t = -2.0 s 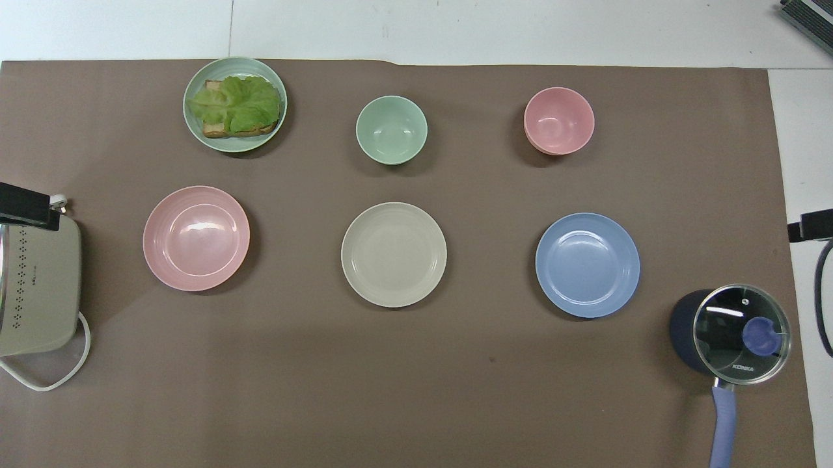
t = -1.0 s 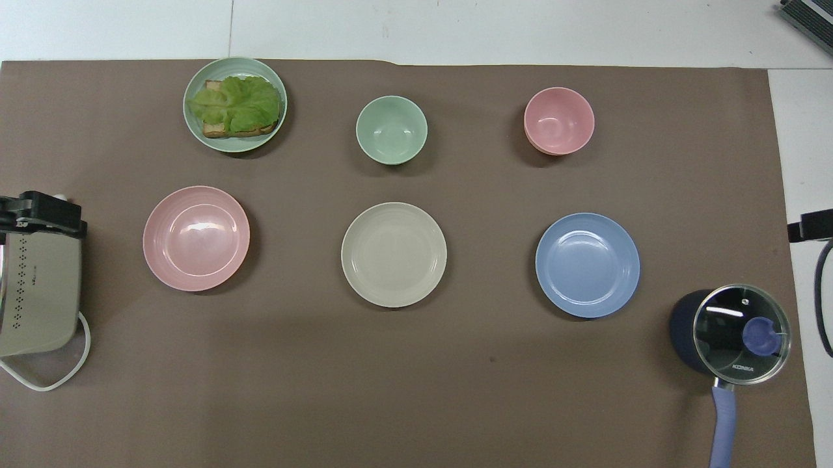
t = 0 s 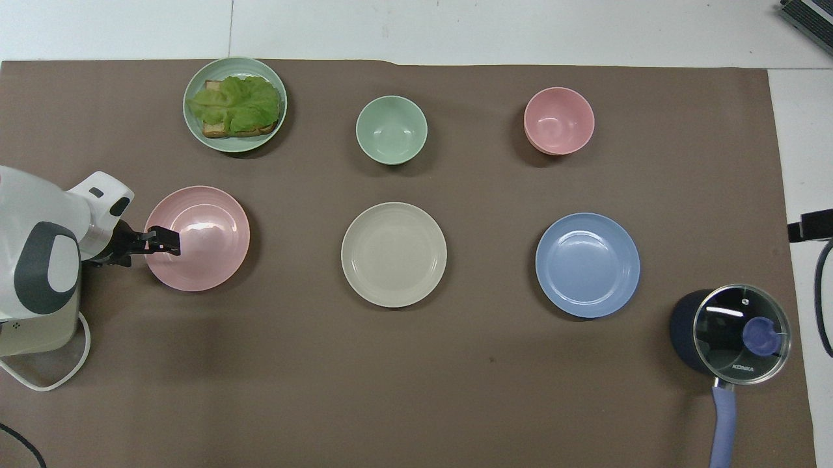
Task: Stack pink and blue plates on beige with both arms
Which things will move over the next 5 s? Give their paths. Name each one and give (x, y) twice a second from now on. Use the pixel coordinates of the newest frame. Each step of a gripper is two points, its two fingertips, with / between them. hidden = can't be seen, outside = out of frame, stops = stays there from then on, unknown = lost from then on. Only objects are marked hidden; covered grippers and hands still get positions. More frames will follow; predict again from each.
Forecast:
pink plate: (197, 238) (197, 238) (202, 247) (218, 242) (283, 237) (352, 239) (389, 243) (393, 252) stops
robot's left gripper: (175, 248)/(130, 259) (167, 256)/(144, 263) (152, 266)/(149, 266) (201, 250)/(199, 252) (305, 256)/(303, 258) (347, 266)/(345, 267) (346, 268)/(344, 269) (356, 254)/(327, 276) (292, 238)/(242, 259) (151, 235)/(85, 248) (99, 233)/(20, 234)

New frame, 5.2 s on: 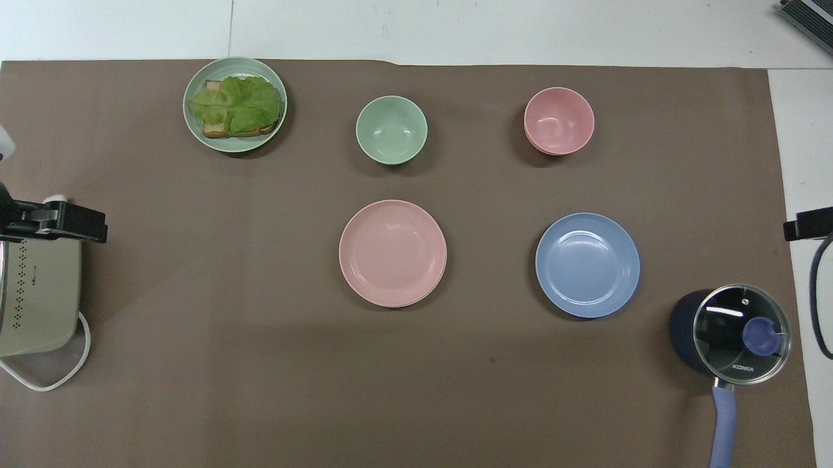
robot's right gripper: outside/(792, 231) outside/(788, 213) (821, 203)/(752, 204) (764, 198)/(705, 201) (731, 202)/(678, 209) (683, 225)/(636, 234) (669, 236)/(624, 244) (663, 239)/(620, 247) (648, 246)/(614, 254) (628, 250)/(625, 250) (639, 235)/(637, 235)

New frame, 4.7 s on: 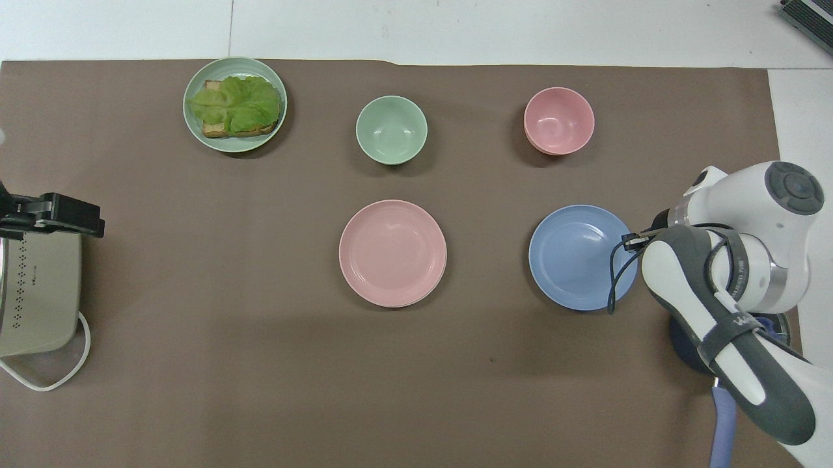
blue plate: (583, 257) (575, 251) (546, 243) (488, 242) (418, 246) (388, 252) stops
robot's right gripper: (631, 246)/(628, 246) (645, 231)/(643, 231) (612, 231)/(610, 231) (555, 240)/(553, 240) (471, 255)/(469, 254) (438, 260)/(435, 260) (440, 261)/(438, 261) (456, 258)/(424, 255) (533, 218)/(482, 214) (603, 218)/(548, 215) (663, 221)/(604, 217)

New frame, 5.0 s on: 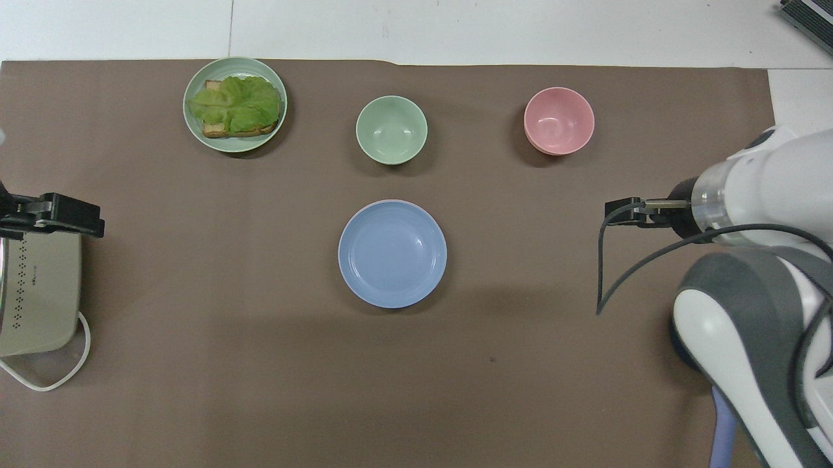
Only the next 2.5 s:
robot's right gripper: (664, 221)/(604, 218) (748, 227)/(682, 225) (812, 226)/(733, 224) (815, 227)/(735, 225) (810, 238)/(732, 237) (811, 239)/(732, 237)

